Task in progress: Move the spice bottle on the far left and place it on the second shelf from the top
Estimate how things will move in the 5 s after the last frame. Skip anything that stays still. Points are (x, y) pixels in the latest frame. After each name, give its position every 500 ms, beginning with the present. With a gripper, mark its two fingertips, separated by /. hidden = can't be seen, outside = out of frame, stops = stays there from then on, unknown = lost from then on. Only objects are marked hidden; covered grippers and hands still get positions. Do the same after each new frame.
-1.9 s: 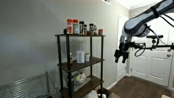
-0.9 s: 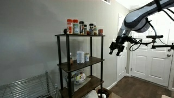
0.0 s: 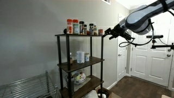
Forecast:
gripper: (109, 39)/(103, 37) (109, 39)/(103, 36) (109, 38)/(103, 36) (106, 34)/(100, 32) (98, 27)/(92, 25) (91, 22)/(84, 20) (85, 20)/(78, 18) (81, 21)/(73, 19) (78, 22)/(70, 21) (78, 22)/(70, 20) (78, 20)/(70, 19)

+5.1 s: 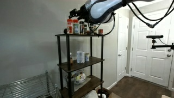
gripper: (77, 19)/(69, 18) (75, 20)/(67, 19) (73, 23)/(65, 21) (73, 22)/(65, 20) (73, 24)/(65, 21) (73, 23)/(65, 21) (73, 22)/(65, 20) (72, 21)/(63, 19) (73, 22)/(64, 20) (72, 23)/(65, 21) (71, 23)/(66, 22)

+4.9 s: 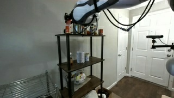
spice bottle with red cap and red label: (69, 26) (69, 25) (70, 23) (75, 26) (78, 28) (80, 32) (82, 39) (85, 43) (85, 44) (86, 44) (87, 45)
gripper: (71, 23)/(66, 22) (71, 22)/(66, 21) (73, 20)/(67, 19) (77, 22)/(72, 21) (80, 25)/(75, 24) (82, 28)/(77, 27) (83, 35)/(79, 34) (87, 40)/(83, 39) (87, 40)/(83, 39) (87, 40)/(83, 40) (88, 42)/(84, 41)

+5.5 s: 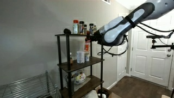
spice bottle with red cap and red label: (87, 45) (88, 45) (88, 48) (87, 52) (85, 52) (84, 52) (83, 52) (82, 52) (81, 52) (79, 53) (77, 55)
gripper: (90, 42)/(86, 41) (90, 42)/(86, 41) (90, 45)/(86, 44) (89, 50)/(85, 49) (89, 52)/(84, 52) (86, 48)/(81, 48) (85, 48)/(81, 48) (85, 48)/(81, 48) (84, 49)/(80, 48) (79, 46)/(74, 45) (80, 52)/(76, 51)

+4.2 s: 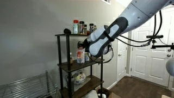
spice bottle with red cap and red label: (80, 52) (78, 54) (76, 55) (73, 56) (73, 57) (74, 58) (75, 58) (75, 59) (78, 60) (79, 60) (79, 60)
gripper: (82, 48)/(78, 47) (78, 48)/(74, 46) (80, 53)/(76, 52) (77, 52)/(72, 51) (77, 54)/(73, 53) (78, 53)/(74, 53) (78, 54)/(74, 53) (77, 55)/(73, 55) (80, 56)/(76, 56) stops

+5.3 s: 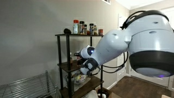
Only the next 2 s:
gripper: (82, 56)/(76, 55) (82, 56)/(75, 56) (82, 56)/(75, 56) (84, 56)/(76, 55) (85, 58)/(76, 57)

